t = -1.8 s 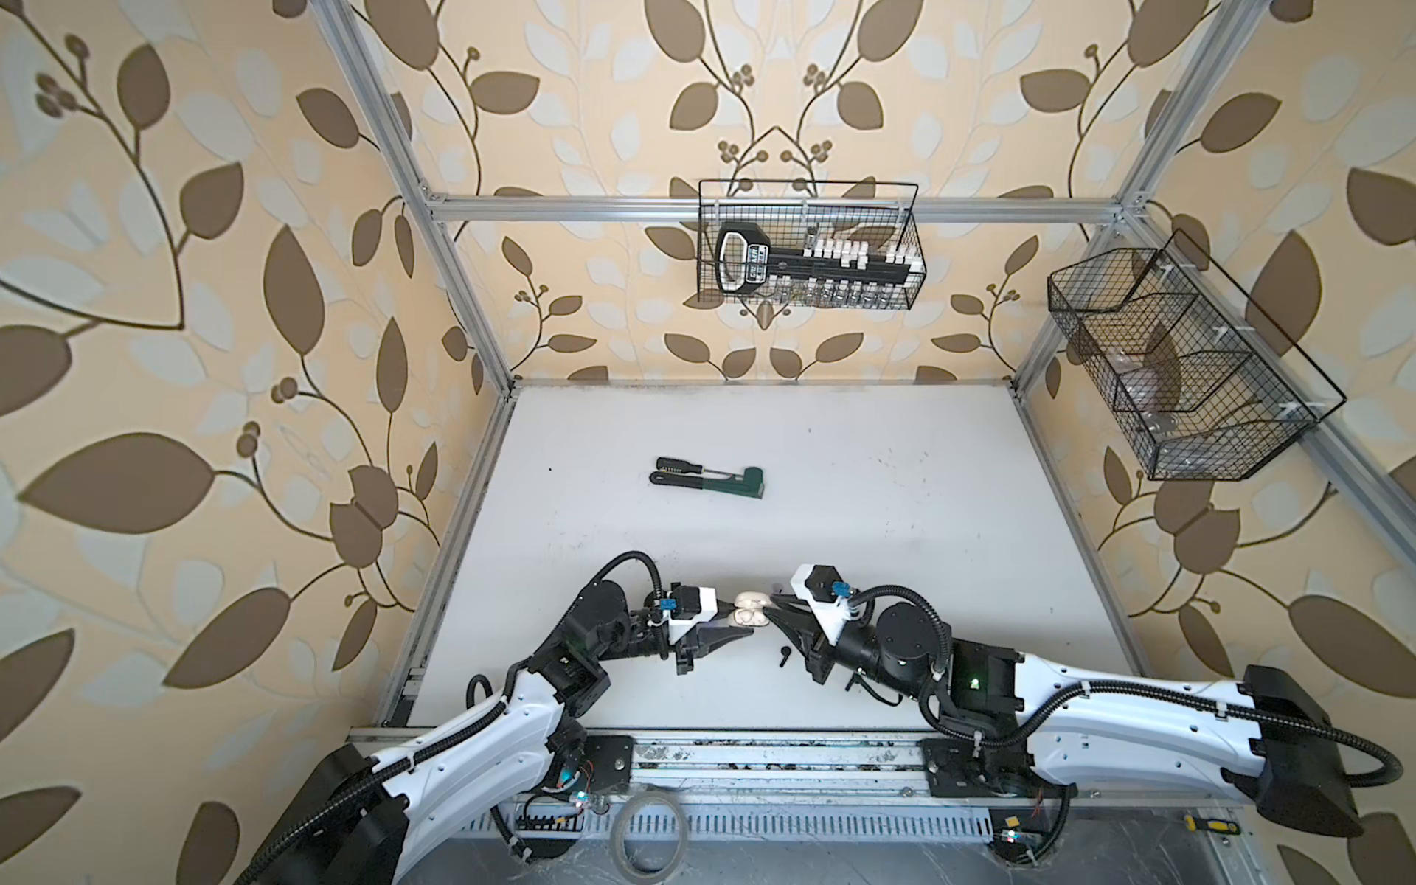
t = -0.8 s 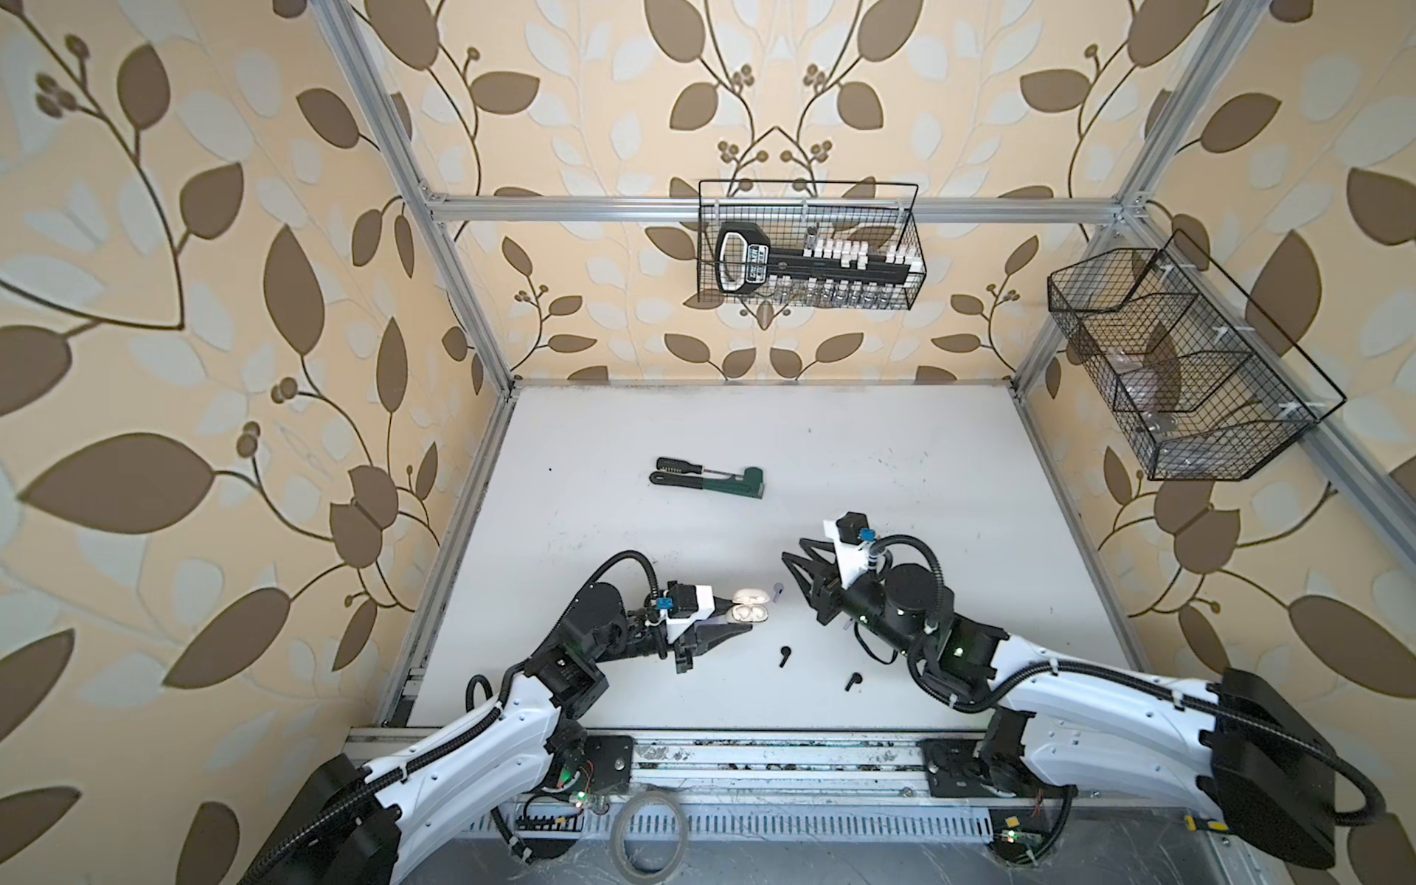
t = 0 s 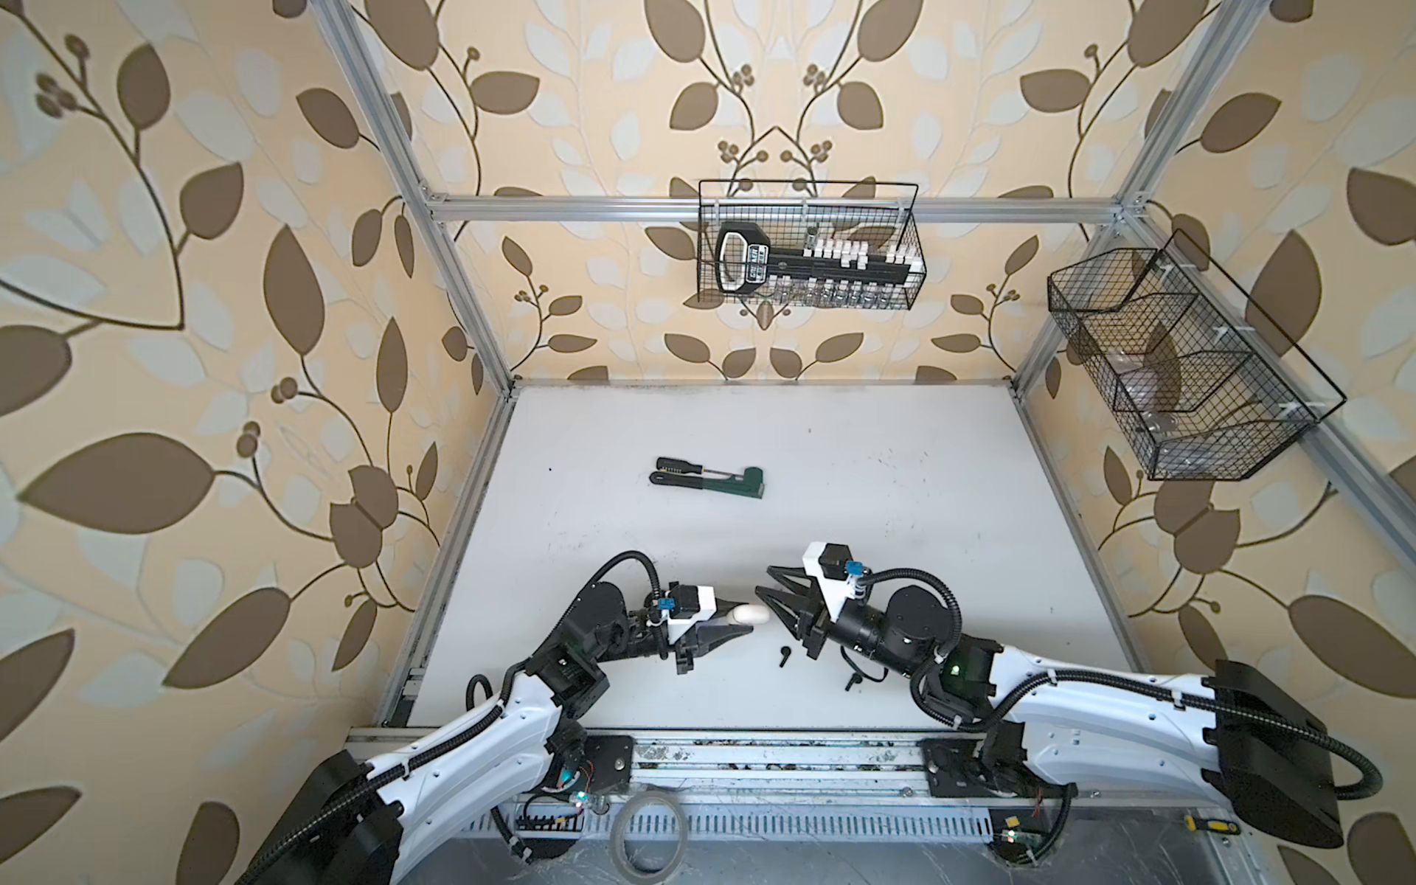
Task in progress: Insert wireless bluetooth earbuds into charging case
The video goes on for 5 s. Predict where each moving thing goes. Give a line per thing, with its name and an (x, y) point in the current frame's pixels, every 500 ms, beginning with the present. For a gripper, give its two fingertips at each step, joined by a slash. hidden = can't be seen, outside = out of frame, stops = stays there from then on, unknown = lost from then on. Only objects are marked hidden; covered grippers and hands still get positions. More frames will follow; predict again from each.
cream earbud charging case: (750, 613) (750, 570) (764, 513) (790, 536) (819, 565) (823, 569) (823, 569) hidden hidden (823, 569) (823, 569)
robot's left gripper: (748, 609)/(750, 625) (745, 563)/(752, 575) (755, 523)/(765, 524) (790, 542)/(800, 541) (823, 571)/(834, 570) (819, 574)/(833, 571) (783, 553)/(829, 547) (618, 504)/(672, 492) (583, 518)/(635, 499) stops
robot's right gripper: (757, 590)/(767, 573) (819, 556)/(840, 541) (901, 534)/(932, 533) (889, 542)/(920, 541) (887, 539)/(919, 537) (888, 538)/(920, 536) (887, 530)/(921, 528) (766, 593)/(789, 559) (696, 626)/(712, 585) (692, 639)/(705, 600) (694, 635)/(703, 608)

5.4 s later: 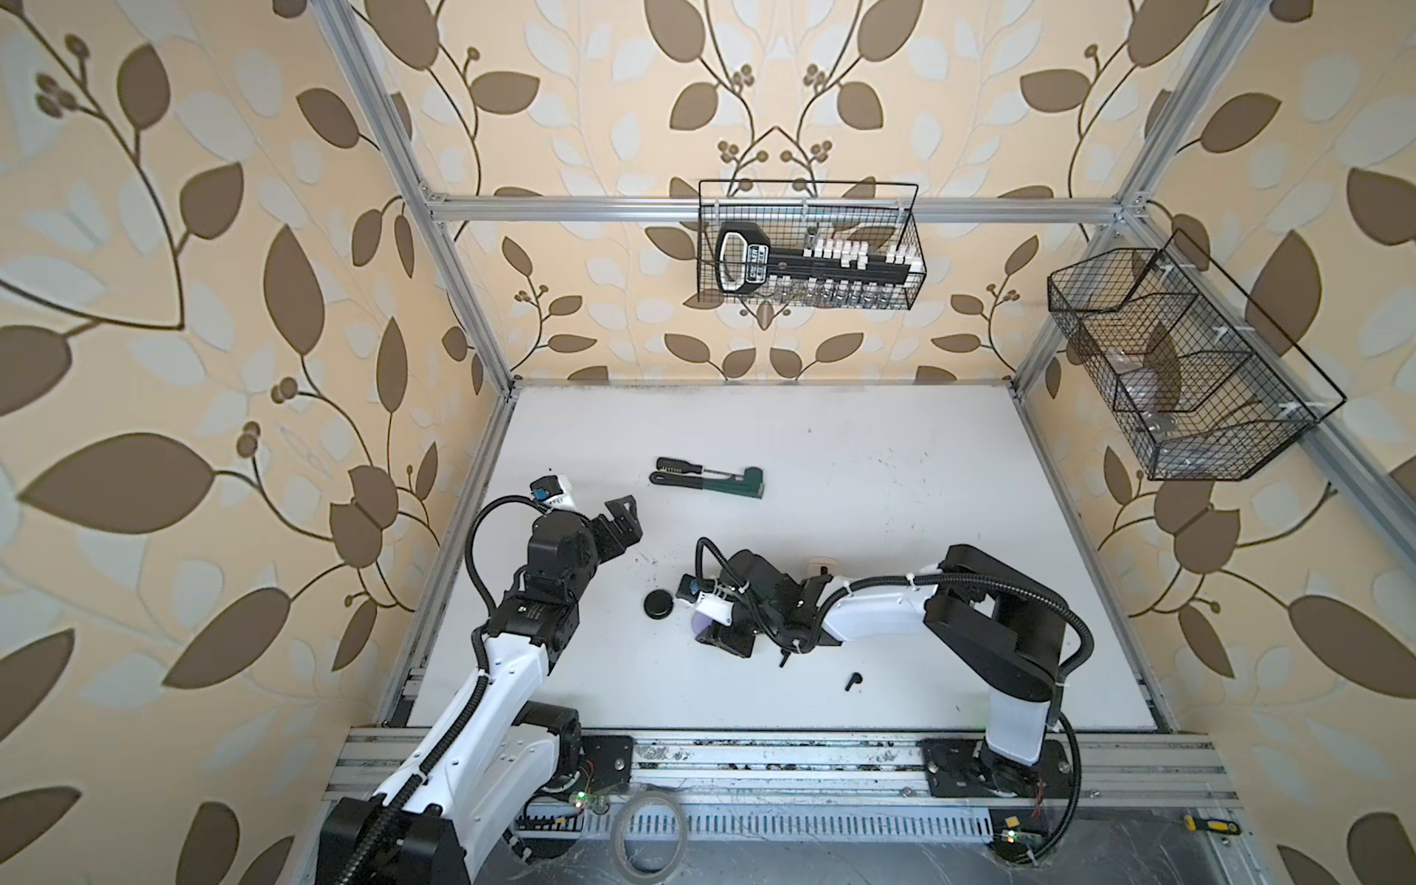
purple earbud charging case: (706, 617) (746, 590) (785, 569) (792, 574) (783, 577) (766, 574) (758, 572) (757, 576) (756, 589) (754, 603) (752, 617)
robot's left gripper: (584, 522)/(631, 500) (618, 513)/(659, 504) (687, 523)/(715, 538) (733, 548)/(751, 572) (746, 566)/(759, 589) (751, 570)/(761, 589) (754, 570)/(760, 581) (756, 573)/(761, 583) (746, 592)/(751, 603) (750, 604)/(752, 618) (752, 612)/(754, 627)
robot's right gripper: (699, 637)/(707, 611) (734, 609)/(745, 584) (772, 576)/(792, 554) (775, 594)/(795, 570) (768, 588)/(789, 563) (746, 588)/(766, 563) (742, 581)/(762, 557) (732, 594)/(762, 558) (767, 615)/(789, 579) (766, 620)/(777, 596) (761, 626)/(768, 605)

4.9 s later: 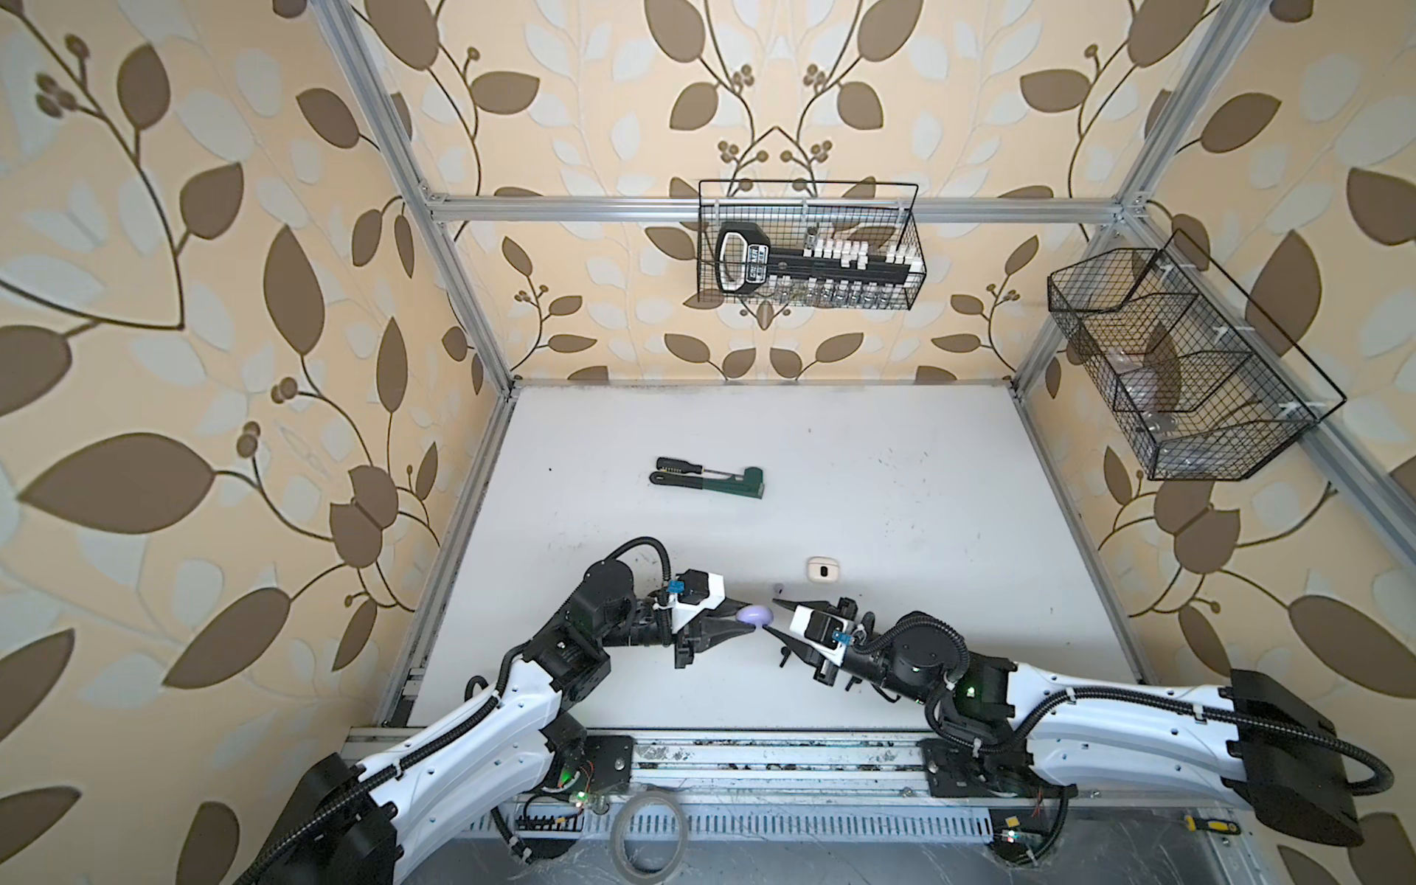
purple earbud charging case: (752, 615) (751, 624) (750, 633) (747, 635) (746, 635) (746, 634) (747, 623) (745, 598) (738, 585) stops
robot's left gripper: (752, 612)/(754, 627) (749, 622)/(750, 637) (748, 631)/(749, 647) (747, 631)/(747, 652) (749, 631)/(749, 652) (748, 629)/(749, 645) (749, 630)/(750, 645) (749, 606)/(752, 620) (736, 583)/(741, 596) stops
robot's right gripper: (764, 626)/(773, 603) (759, 635)/(762, 620) (756, 646)/(757, 629) (752, 645)/(753, 632) (751, 643)/(752, 631) (749, 640)/(753, 614) (768, 583)/(781, 559) (815, 537)/(839, 532) (847, 576)/(880, 579) (837, 604)/(872, 602) (838, 616)/(867, 612)

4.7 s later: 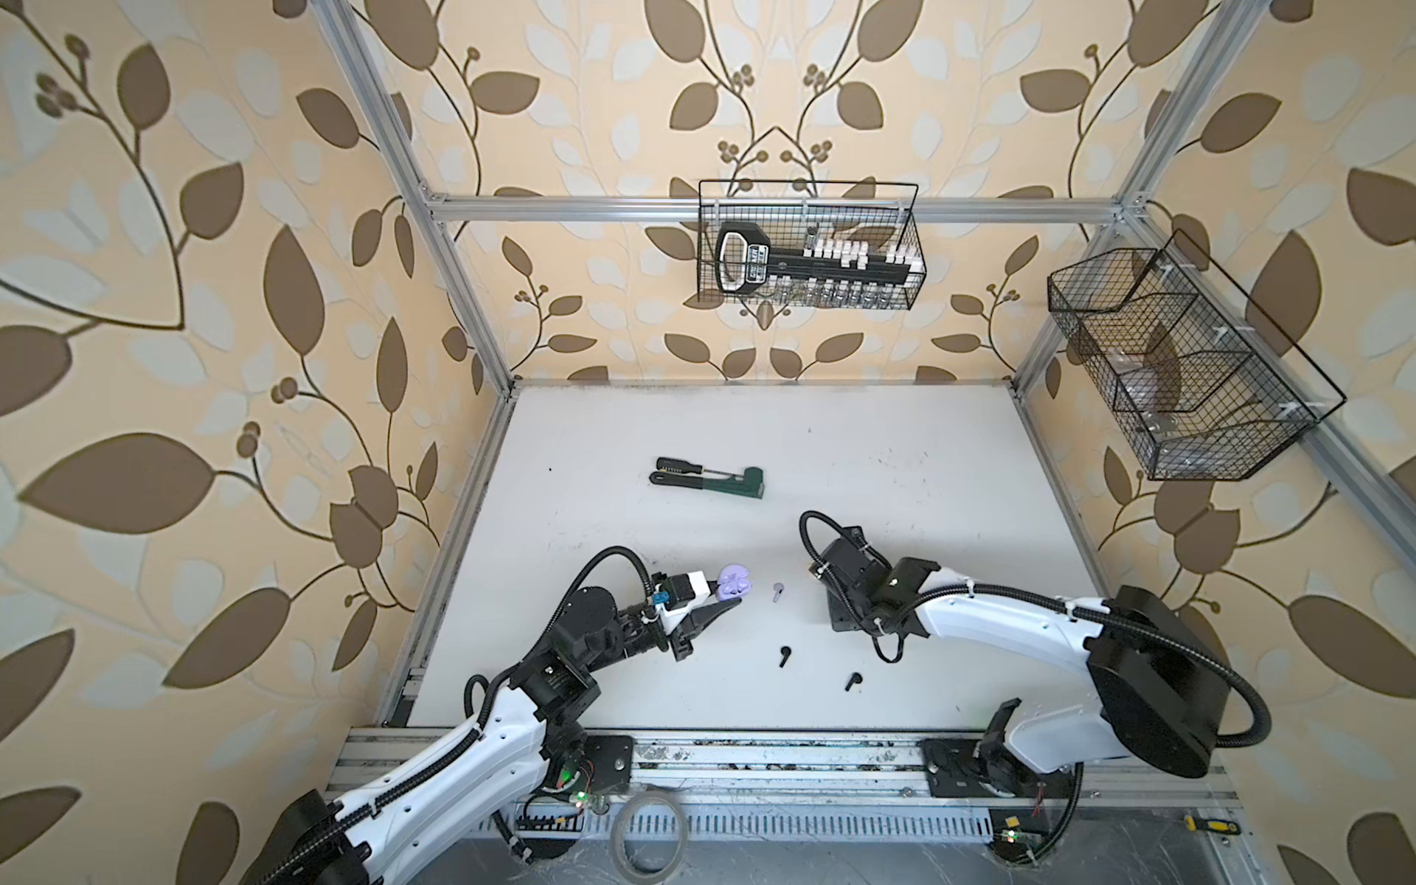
purple earbud charging case: (732, 582) (732, 582) (732, 582) (732, 582) (732, 582) (732, 582) (746, 576) (768, 566) (803, 577) (773, 544) (700, 506)
robot's left gripper: (733, 584)/(738, 598) (733, 585)/(738, 599) (733, 585)/(738, 599) (733, 586)/(738, 599) (733, 586)/(738, 599) (733, 586)/(738, 599) (737, 586)/(742, 599) (768, 569)/(774, 581) (804, 576)/(810, 588) (753, 529)/(762, 537) (702, 510)/(712, 517)
robot's right gripper: (836, 606)/(867, 603) (848, 621)/(871, 618) (851, 620)/(873, 618) (857, 617)/(869, 616) (859, 619)/(871, 618) (860, 619)/(868, 618) (864, 617)/(870, 617) (872, 587)/(877, 588) (874, 573)/(876, 574) (844, 578)/(870, 581) (788, 627)/(819, 620)

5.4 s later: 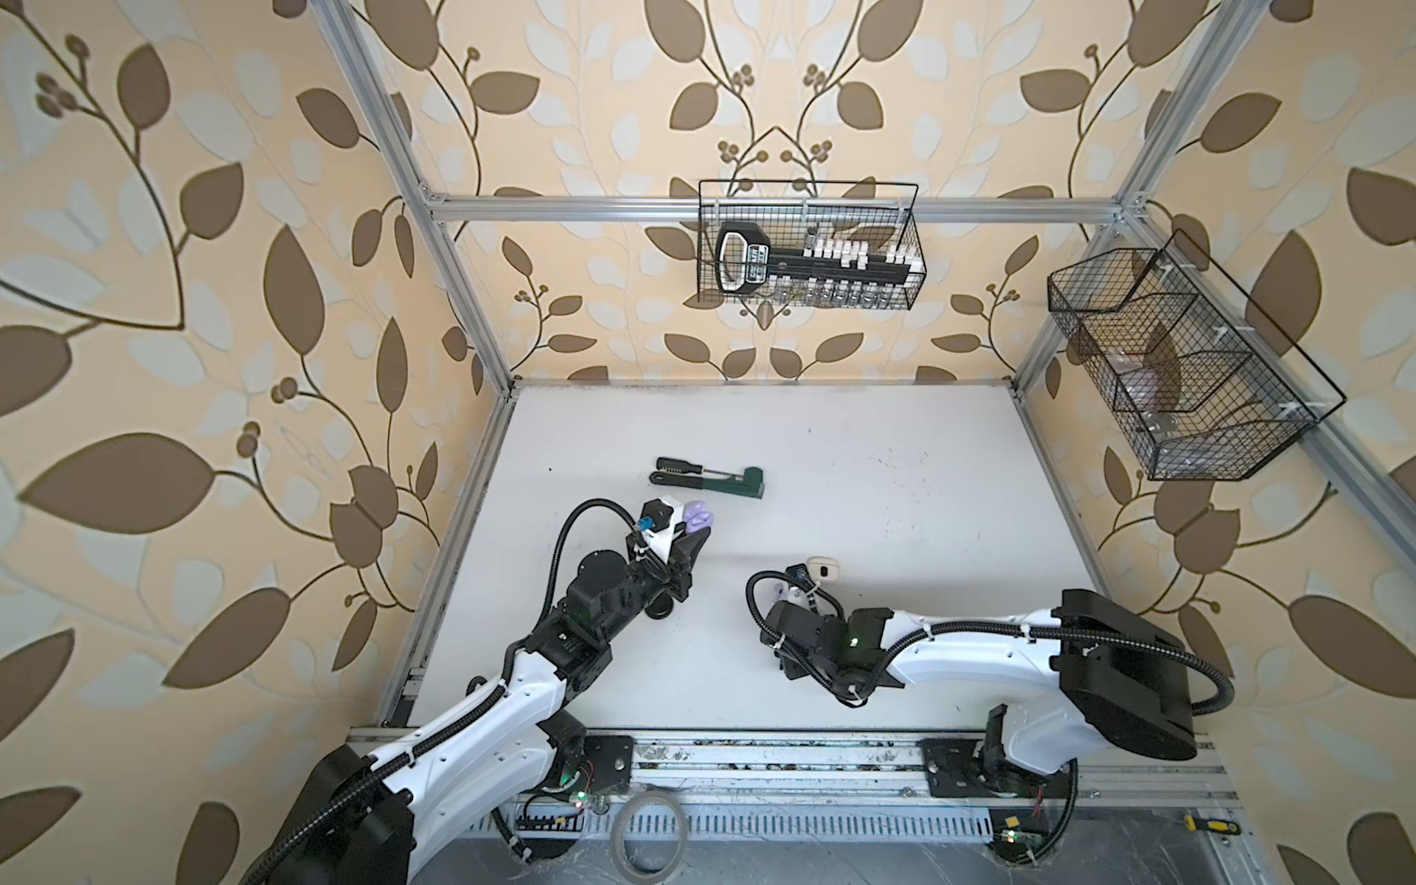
purple earbud charging case: (695, 516) (695, 516) (693, 517) (693, 518) (693, 518) (691, 519) (697, 525) (726, 549) (761, 568) (792, 573) (794, 571)
robot's left gripper: (697, 522)/(707, 529) (696, 522)/(706, 528) (695, 522)/(704, 529) (694, 524)/(704, 530) (693, 524)/(703, 530) (693, 525)/(703, 532) (695, 527)/(704, 534) (730, 559)/(736, 570) (755, 578)/(759, 590) (792, 576)/(796, 587) (794, 575)/(799, 586)
robot's right gripper: (782, 642)/(811, 634) (784, 653)/(812, 645) (792, 663)/(815, 656) (798, 662)/(813, 657) (798, 663)/(811, 659) (800, 664)/(812, 660) (802, 663)/(809, 661) (823, 644)/(829, 644) (834, 595)/(840, 596) (841, 576)/(846, 577) (828, 553)/(834, 555)

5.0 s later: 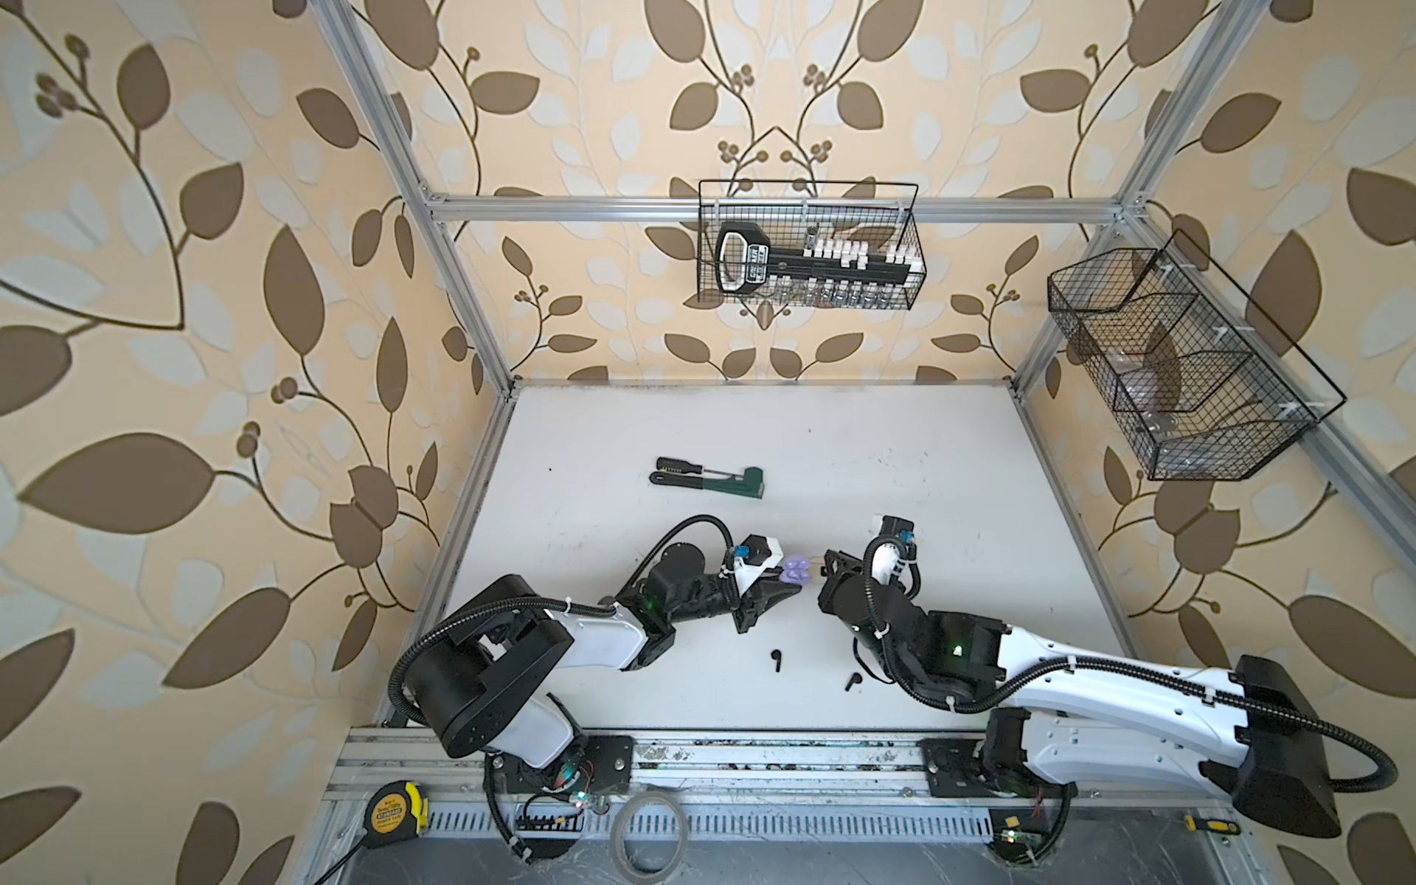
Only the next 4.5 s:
purple earbud charging case: (794, 571) (793, 567) (792, 564) (791, 562) (780, 559) (740, 541) (704, 527) (681, 519) stops
purple earbud: hidden hidden hidden hidden (782, 563) (740, 546) (704, 532) (681, 523) stops
robot's left gripper: (794, 575)/(799, 586) (796, 571)/(801, 582) (798, 568)/(802, 579) (797, 565)/(802, 576) (794, 564)/(799, 575) (748, 536)/(755, 545) (708, 535)/(717, 543) (681, 524)/(690, 530) stops
robot's right gripper: (830, 554)/(835, 556) (814, 552)/(819, 553) (807, 553)/(813, 554) (805, 556)/(810, 557) (807, 551)/(832, 555) (833, 557)/(873, 560) (809, 574)/(860, 575) (798, 588)/(836, 586) (764, 589)/(793, 584) (766, 592)/(790, 588)

